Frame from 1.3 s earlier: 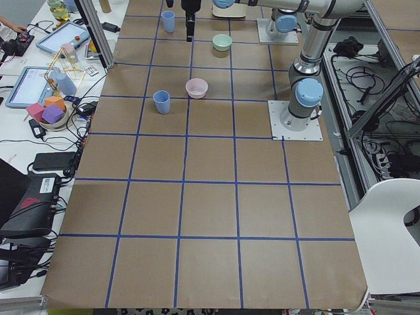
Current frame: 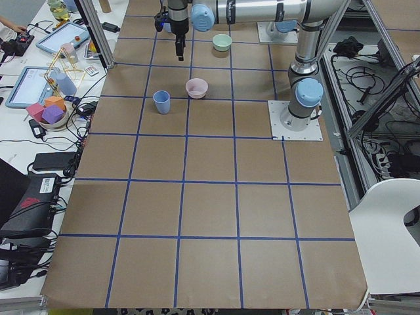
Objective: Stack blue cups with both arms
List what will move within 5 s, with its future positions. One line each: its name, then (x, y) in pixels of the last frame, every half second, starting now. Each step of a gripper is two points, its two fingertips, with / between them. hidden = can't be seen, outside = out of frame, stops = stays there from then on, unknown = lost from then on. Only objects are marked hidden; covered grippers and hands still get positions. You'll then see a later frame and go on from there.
blue cup: (162, 102) (162, 102) (162, 102) (161, 89) (172, 70) (193, 62) (199, 60) stops
blue cup: (168, 22) (168, 22) (168, 22) (168, 22) hidden (168, 22) (167, 20) (174, 24) (182, 28) (189, 34) (196, 40)
right gripper: (180, 61)/(180, 55) (168, 84)/(168, 78) (160, 100)/(160, 95) (160, 85)/(161, 83) (171, 65)/(172, 63) (193, 58)/(193, 56) (195, 55)/(195, 51) (195, 50)/(195, 46) (195, 44)/(195, 40) stops
left gripper: outside outside outside (165, 10)/(165, 6) (166, 16)/(166, 13) (167, 17)/(167, 14) (167, 15)/(167, 13) (174, 18)/(174, 16) (182, 23)/(182, 21) (189, 28)/(189, 26) (195, 34)/(195, 32)

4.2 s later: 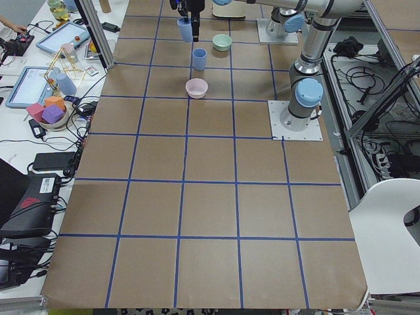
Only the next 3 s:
blue cup: (186, 30) (192, 36) (198, 43) (200, 47) (200, 50) stops
left gripper: (186, 24)/(186, 22) (192, 30)/(192, 29) (198, 37)/(198, 35) (199, 39)/(199, 37) (199, 40)/(199, 37) (198, 41)/(198, 37) outside

